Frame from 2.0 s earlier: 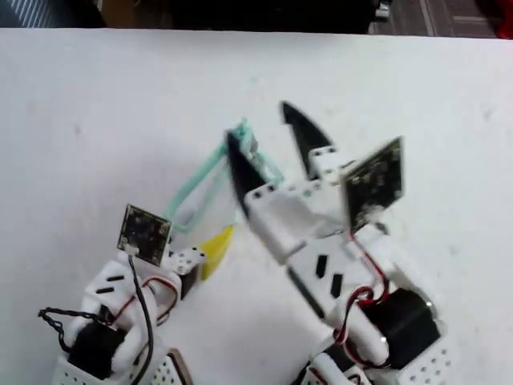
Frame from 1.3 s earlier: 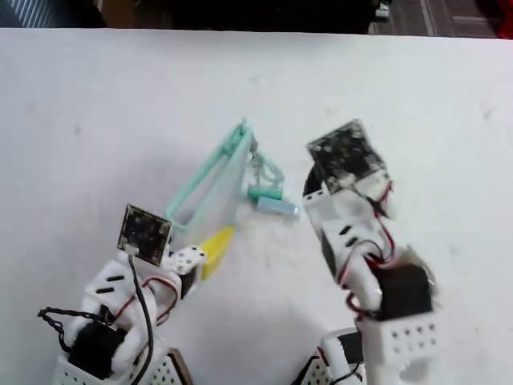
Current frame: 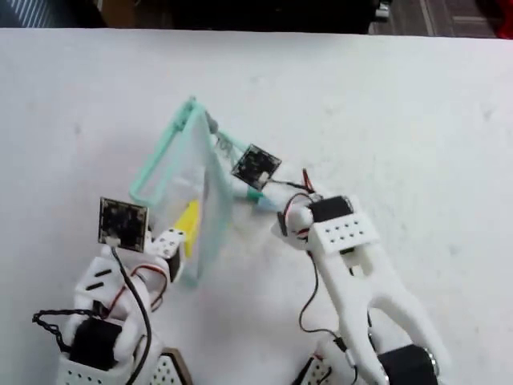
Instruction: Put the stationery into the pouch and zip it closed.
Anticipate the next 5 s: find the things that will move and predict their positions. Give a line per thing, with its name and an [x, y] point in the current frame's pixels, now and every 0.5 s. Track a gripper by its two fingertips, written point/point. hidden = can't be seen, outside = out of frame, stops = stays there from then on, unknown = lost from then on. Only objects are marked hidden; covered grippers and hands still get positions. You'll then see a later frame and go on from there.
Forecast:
light blue eraser: [278, 207] [278, 207] [277, 206] [276, 201] [276, 203] [280, 206] [299, 213] [300, 213] [300, 213] hidden hidden
left gripper: [197, 200]/[190, 198] [197, 199]/[190, 197] [197, 198]/[190, 197] [197, 198]/[190, 197] [197, 198]/[190, 197] [197, 198]/[190, 197] [197, 198]/[190, 197] [197, 198]/[190, 197] [197, 198]/[190, 197] [197, 198]/[190, 197] [212, 208]/[204, 205]
right gripper: [281, 225]/[299, 194] [277, 221]/[292, 192] [276, 217]/[290, 192] [273, 213]/[286, 188] [274, 214]/[285, 190] [281, 218]/[290, 193] [296, 225]/[304, 201] [292, 224]/[302, 202] [292, 221]/[300, 204] [293, 218]/[300, 204] [297, 212]/[305, 199]

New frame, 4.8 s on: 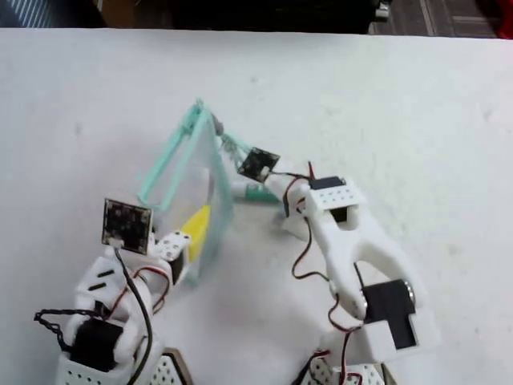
mesh pouch with teal zipper: [192, 188] [196, 192] [208, 195] [211, 198] [211, 198] [211, 198] [210, 197] [207, 195] [206, 193] stops
light blue eraser: hidden hidden [252, 170] [219, 160] [198, 151] [186, 133] [173, 140] [191, 148] [190, 153] [189, 156] hidden
left gripper: [208, 205]/[201, 202] [216, 213]/[209, 209] [232, 225]/[224, 220] [229, 233]/[222, 229] [228, 236]/[221, 231] [228, 236]/[221, 231] [227, 237]/[220, 231] [224, 231]/[217, 226] [223, 232]/[215, 227] [221, 231]/[213, 226] [217, 222]/[210, 219]
right gripper: [293, 218]/[300, 204] [303, 204]/[313, 191] [252, 181]/[263, 164] [205, 167]/[220, 143] [180, 156]/[196, 132] [167, 135]/[188, 113] [159, 138]/[182, 124] [177, 147]/[200, 134] [178, 153]/[199, 141] [180, 157]/[204, 143] [192, 153]/[229, 125]

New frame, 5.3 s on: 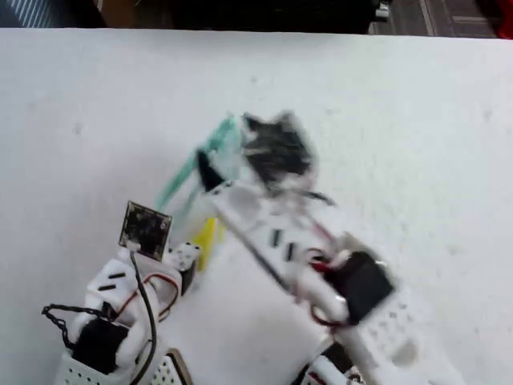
mesh pouch with teal zipper: [202, 194] [182, 188] [150, 176] [133, 176] [126, 176] [126, 176] [133, 176] [184, 185] [210, 191] [215, 195] [220, 198]
green and white glue stick: hidden [259, 192] [259, 192] [259, 192] hidden hidden hidden hidden [319, 159] [303, 192] [284, 219]
left gripper: [216, 217]/[208, 214] [191, 206]/[183, 204] [158, 193]/[150, 193] [141, 192]/[133, 193] [134, 192]/[126, 192] [134, 192]/[126, 192] [141, 192]/[133, 192] [191, 199]/[183, 197] [216, 206]/[209, 203] [221, 209]/[214, 206] [224, 214]/[217, 210]
right gripper: [199, 150]/[244, 115] [257, 128]/[291, 107] [271, 131]/[309, 114] [248, 169]/[275, 140] [243, 191]/[260, 161] [248, 199]/[257, 175] [254, 186]/[261, 170] [287, 157]/[297, 139] [298, 162]/[319, 141] [279, 196]/[302, 170] [257, 224]/[279, 193]

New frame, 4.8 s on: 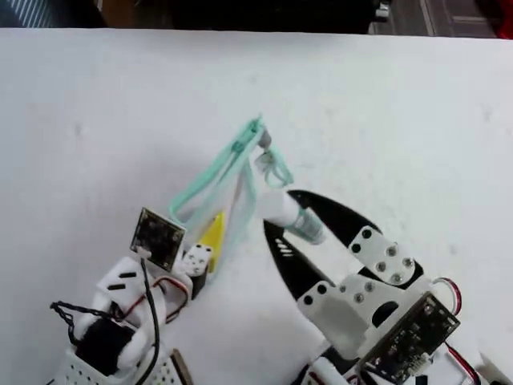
mesh pouch with teal zipper: [217, 197] [223, 199] [230, 202] [232, 203] [230, 202] [228, 201] [224, 202] [219, 204] [220, 206] [236, 212] [232, 217]
green and white glue stick: [292, 217] [272, 221] [252, 226] [236, 212] [226, 168] [212, 159] [203, 167] hidden hidden hidden hidden
left gripper: [223, 211]/[216, 208] [227, 218]/[220, 214] [231, 226]/[224, 221] [234, 230]/[227, 225] [236, 230]/[229, 225] [234, 232]/[227, 227] [232, 231]/[225, 225] [230, 221]/[223, 217] [233, 218]/[225, 214] [246, 236]/[239, 229] [244, 242]/[237, 235]
right gripper: [264, 220]/[287, 191] [248, 230]/[268, 197] [232, 241]/[249, 204] [218, 224]/[235, 190] [205, 165]/[231, 144] [190, 151]/[218, 135] [195, 156]/[227, 138] [232, 146]/[278, 123] [257, 144]/[316, 118] [235, 170]/[298, 150] [220, 188]/[265, 171]

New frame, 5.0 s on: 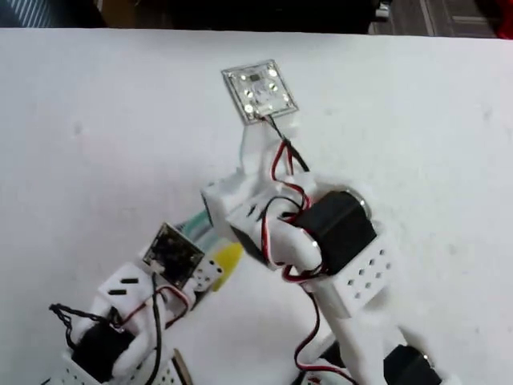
mesh pouch with teal zipper: [232, 217] [228, 217] [228, 206] [241, 208] [250, 206] [259, 185] [283, 175] [300, 176] [285, 188] [278, 203] [272, 218]
light blue eraser: hidden hidden hidden hidden hidden hidden [309, 160] [311, 161] hidden hidden [283, 203]
left gripper: [244, 242]/[237, 235] [248, 248]/[220, 218] [256, 254]/[209, 227] [224, 220]/[175, 204] [204, 199]/[154, 190] [166, 181]/[115, 186] [111, 165]/[54, 183] [92, 168]/[27, 190] [133, 178]/[72, 186] [198, 187]/[145, 179] [212, 167]/[169, 163]
right gripper: [220, 188]/[265, 171] [218, 192]/[238, 181] [228, 173]/[237, 168] [235, 177]/[243, 170] [237, 178]/[244, 169] [251, 178]/[257, 168] [277, 190]/[279, 174] [288, 187]/[290, 174] [273, 198]/[274, 186] [266, 215]/[267, 203] [258, 235]/[258, 223]

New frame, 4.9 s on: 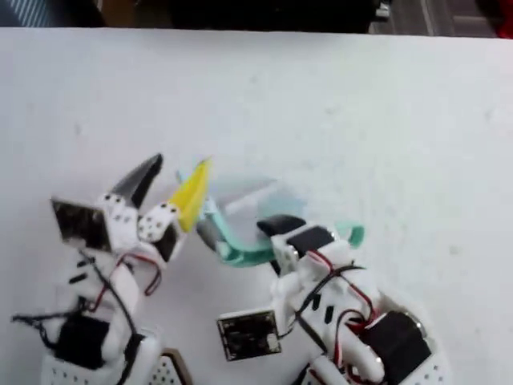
mesh pouch with teal zipper: [269, 217] [281, 221] [278, 209] [273, 202] [273, 202] [267, 217] [266, 229] [269, 231] [275, 209] [265, 194] [250, 181]
left gripper: [209, 158]/[161, 154] [222, 205]/[199, 200] [221, 236]/[179, 213] [235, 249]/[189, 216] [214, 236]/[167, 203] [232, 249]/[192, 207] [240, 254]/[206, 206] [249, 266]/[225, 209] [246, 245]/[238, 217] [241, 222]/[234, 207] [237, 201]/[227, 194]
right gripper: [256, 236]/[256, 224] [265, 231]/[265, 219] [266, 222]/[266, 210] [263, 215]/[264, 203] [263, 217]/[264, 205] [255, 230]/[255, 218] [248, 241]/[247, 229] [249, 244]/[247, 233] [248, 241]/[246, 229] [256, 213]/[268, 188] [266, 178]/[294, 138]

